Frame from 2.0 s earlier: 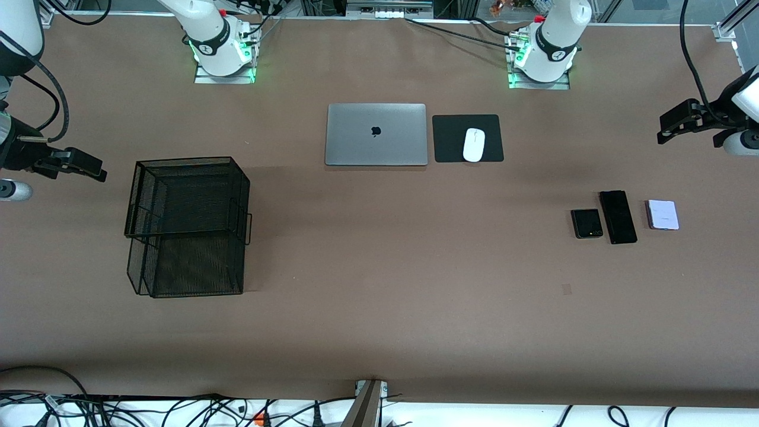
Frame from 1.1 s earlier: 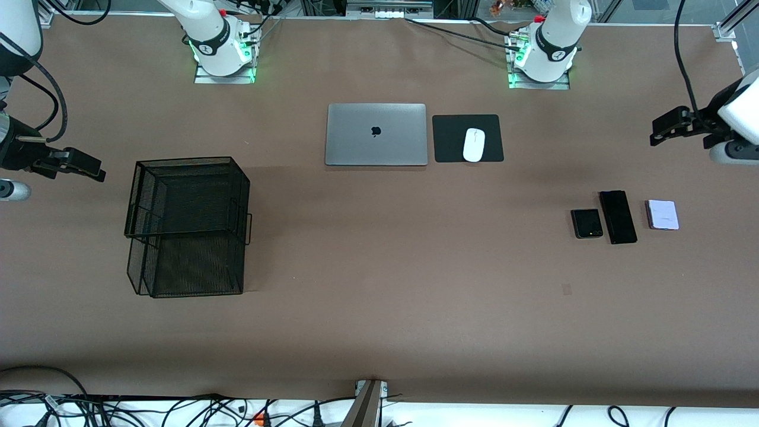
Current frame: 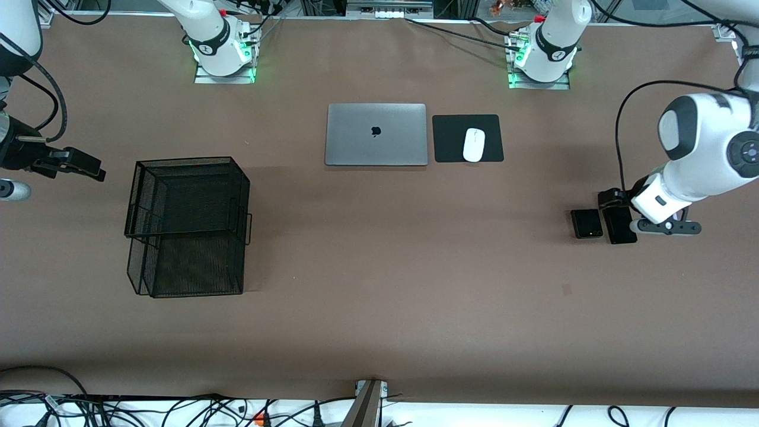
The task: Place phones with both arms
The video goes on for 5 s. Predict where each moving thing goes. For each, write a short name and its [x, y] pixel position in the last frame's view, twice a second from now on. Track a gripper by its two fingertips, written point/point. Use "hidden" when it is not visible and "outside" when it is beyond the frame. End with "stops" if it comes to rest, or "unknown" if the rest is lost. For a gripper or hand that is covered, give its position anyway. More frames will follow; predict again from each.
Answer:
small black square folded phone: [586, 223] [586, 223] [586, 223] [586, 223] [585, 224] [579, 229] [567, 235] [497, 234] hidden hidden hidden
robot's left gripper: [601, 206]/[637, 208] [587, 220]/[619, 221] [575, 229]/[606, 228] [575, 229]/[605, 227] [575, 230]/[600, 228] [574, 231]/[598, 228] [554, 241]/[580, 238] [477, 239]/[503, 237] [388, 228]/[414, 227] [370, 226]/[395, 224] [365, 230]/[396, 227]

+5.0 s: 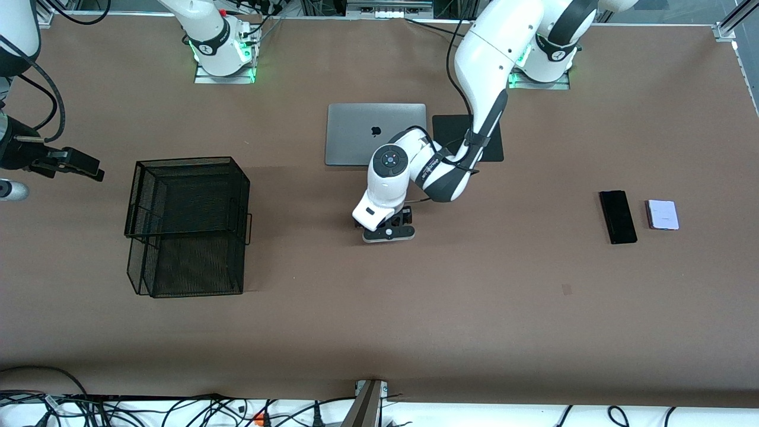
small black square folded phone: hidden [382, 221] [382, 221] [382, 221] [382, 221] [382, 221] [382, 221] [382, 221] [382, 221] [379, 227] [321, 224]
robot's left gripper: [366, 228]/[396, 226] [390, 243]/[422, 238] [449, 239]/[482, 236] [514, 224]/[549, 227] [590, 225]/[627, 230] [621, 226]/[656, 226] [608, 221]/[639, 216] [602, 219]/[631, 213] [606, 216]/[636, 211] [600, 219]/[628, 215] [601, 219]/[626, 216]
robot's right gripper: [56, 174]/[100, 177] [58, 170]/[101, 173] [170, 178]/[212, 180] [308, 201]/[346, 202] [361, 218]/[393, 216] [369, 217]/[400, 212] [366, 220]/[396, 215] [366, 220]/[395, 215] [366, 222]/[396, 216] [369, 225]/[394, 220] [288, 247]/[320, 250]

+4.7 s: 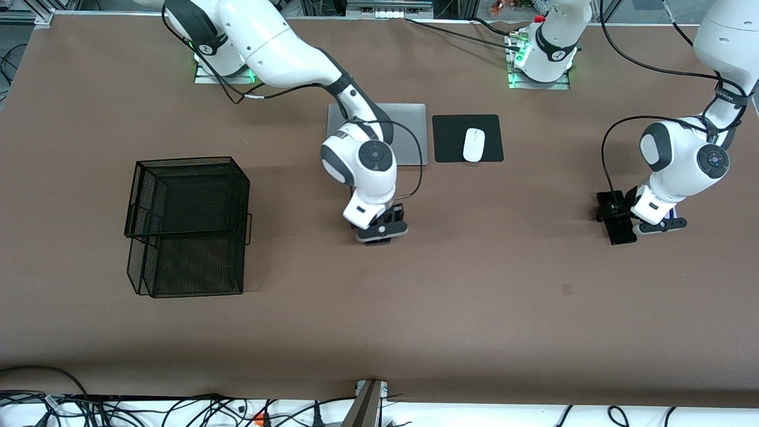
small black square folded phone: [377, 230] [297, 222] [217, 213] [149, 206] [155, 202] stops
long black smartphone: [617, 218] [618, 220] [619, 222] [613, 227] [555, 240] [472, 235] [411, 225] [387, 228] stops
robot's left gripper: [599, 219]/[627, 215] [603, 219]/[625, 216] [603, 220]/[626, 217] [606, 227]/[629, 224] [545, 242]/[570, 243] [452, 234]/[477, 231] [389, 216]/[415, 214] [373, 228]/[398, 226] [375, 233]/[399, 231] [373, 240]/[405, 237] [448, 235]/[482, 234]
robot's right gripper: [362, 231]/[388, 227] [242, 243]/[276, 246] [127, 213]/[163, 214] [135, 203]/[165, 203] [145, 198]/[173, 199] [138, 198]/[172, 200] [121, 202]/[157, 203] stops

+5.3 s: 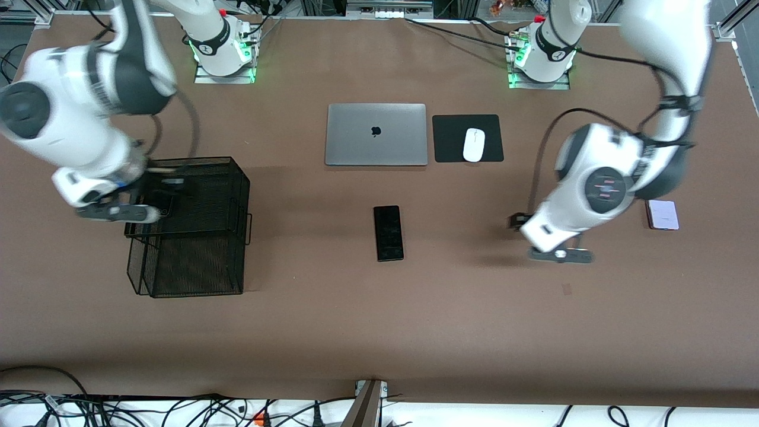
long black smartphone: [388, 234] [388, 234] [388, 234] [388, 234] [388, 234] [388, 234] [381, 239] [323, 249] [250, 233] [181, 202] [196, 192]
lavender folded phone: [662, 215] hidden [662, 215] [662, 215] [662, 215] [662, 215] [662, 215] [663, 215] [658, 220] [648, 229] [566, 236]
robot's left gripper: [517, 228]/[553, 230] [607, 217]/[644, 223] [672, 212]/[709, 216] [666, 213]/[699, 216] [660, 215]/[690, 215] [654, 219]/[684, 218] [651, 221]/[679, 220] [651, 223]/[676, 220] [652, 222]/[677, 220] [635, 235]/[661, 234] [549, 244]/[577, 245]
robot's right gripper: [154, 195]/[193, 198] [301, 218]/[337, 219] [356, 235]/[388, 235] [370, 231]/[401, 229] [372, 231]/[403, 228] [375, 232]/[401, 228] [373, 235]/[398, 230] [315, 246]/[344, 246] [193, 227]/[228, 227] [172, 193]/[202, 193] [188, 182]/[215, 182]

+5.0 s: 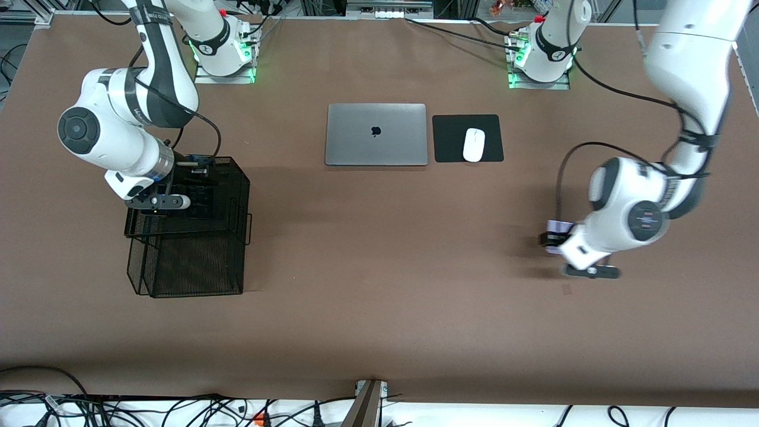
lavender folded phone: [561, 236] [469, 225] hidden hidden hidden [398, 225] stops
robot's left gripper: [544, 243]/[572, 245] [455, 234]/[483, 233] [396, 222]/[423, 220] [378, 224]/[404, 221] [384, 232]/[414, 227] [391, 239]/[422, 233] [452, 240]/[488, 232] [527, 243]/[565, 237] [595, 242]/[634, 237] [618, 230]/[660, 227] [629, 227]/[670, 228]
robot's right gripper: [188, 182]/[215, 182] [187, 191]/[214, 192] [182, 195]/[215, 196] [155, 203]/[191, 207] [141, 205]/[177, 211] [161, 206]/[197, 214] [278, 208]/[314, 217] [370, 224]/[403, 227] [380, 234]/[411, 233] [382, 232]/[413, 230] [385, 230]/[413, 227]

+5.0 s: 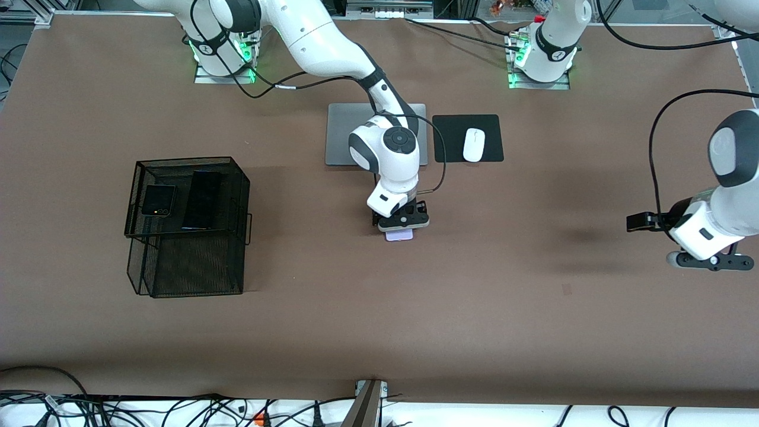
lavender folded phone: [398, 225] [387, 237] [268, 270] [193, 275] [190, 270] [186, 264] stops
robot's left gripper: [629, 227]/[671, 229] [628, 231]/[667, 232] [623, 231]/[663, 233] [605, 229]/[645, 233] [590, 228]/[631, 233] [597, 227]/[639, 232] [602, 221]/[645, 226] [631, 178]/[680, 182] [653, 154]/[707, 156] [650, 152]/[703, 153] [649, 150]/[702, 151]
robot's right gripper: [385, 230]/[414, 227] [374, 241]/[401, 239] [244, 267]/[278, 271] [176, 273]/[209, 274] [170, 265]/[200, 266] [162, 260]/[192, 261] [152, 262]/[186, 264] [108, 226]/[146, 228] [69, 189]/[109, 194] [74, 189]/[116, 196] [62, 197]/[103, 203]

